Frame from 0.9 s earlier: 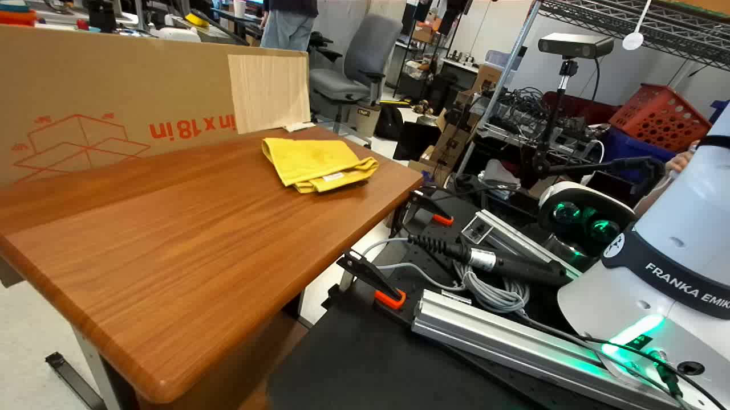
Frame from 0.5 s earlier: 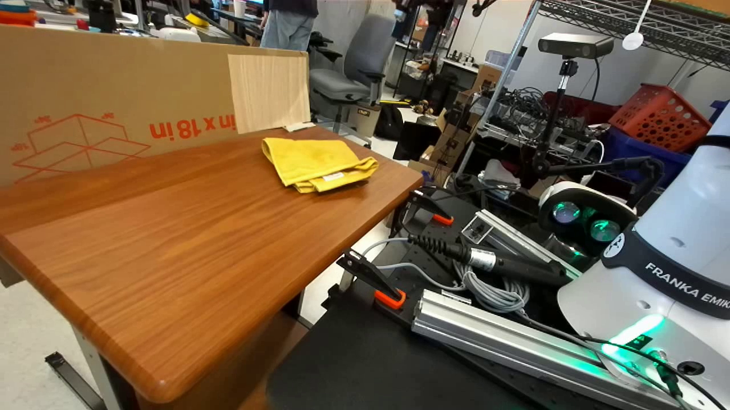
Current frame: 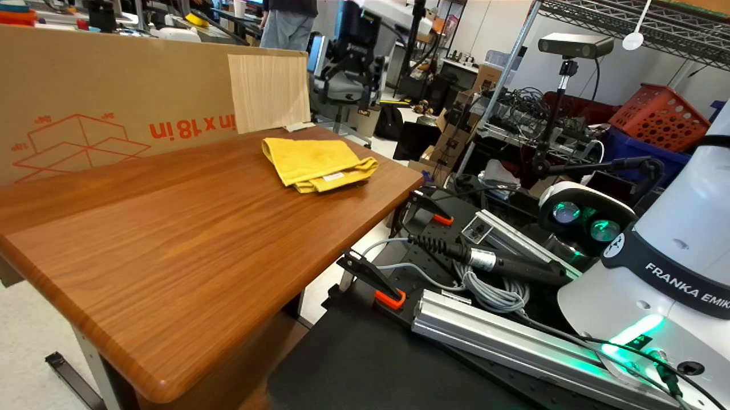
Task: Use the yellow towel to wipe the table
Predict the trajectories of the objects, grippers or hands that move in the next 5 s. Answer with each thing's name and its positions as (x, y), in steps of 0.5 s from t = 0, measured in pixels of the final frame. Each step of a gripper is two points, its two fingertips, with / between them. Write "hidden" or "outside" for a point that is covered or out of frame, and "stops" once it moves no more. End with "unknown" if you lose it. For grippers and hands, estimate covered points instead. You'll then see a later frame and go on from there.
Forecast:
yellow towel: (317, 164) (317, 164) (316, 165) (320, 163) (336, 157) (357, 164) (355, 172) (293, 178) (242, 164) (199, 185) (222, 239)
gripper: (362, 110)/(324, 104) (345, 127)/(306, 123) (347, 141)/(309, 138) (341, 171)/(303, 170) (360, 163)/(326, 158) (376, 164)/(344, 161) (384, 179)/(355, 188) (322, 180)/(281, 190) (281, 164)/(234, 168) (235, 182)/(177, 191) (260, 219)/(207, 245)

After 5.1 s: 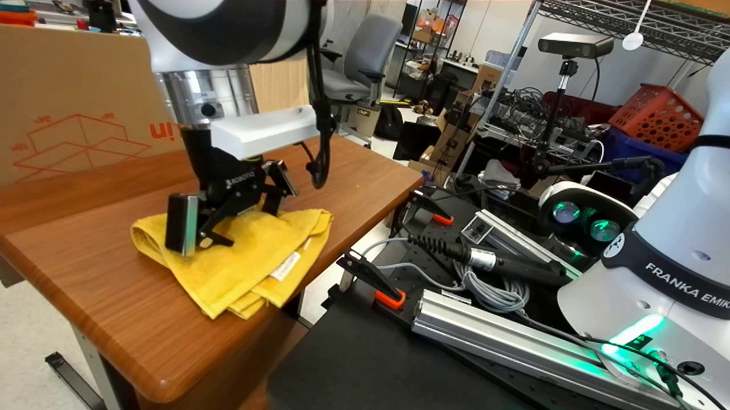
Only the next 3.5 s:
yellow towel: (236, 256) (223, 257) (167, 214) (166, 167) (238, 159) (311, 151) (350, 148) (361, 151)
gripper: (274, 231)/(226, 263) (274, 237)/(221, 267) (214, 210)/(142, 216) (226, 164)/(170, 152) (301, 141)/(264, 130) (342, 139)/(305, 138) (394, 141)/(359, 148) (392, 111)/(355, 113)

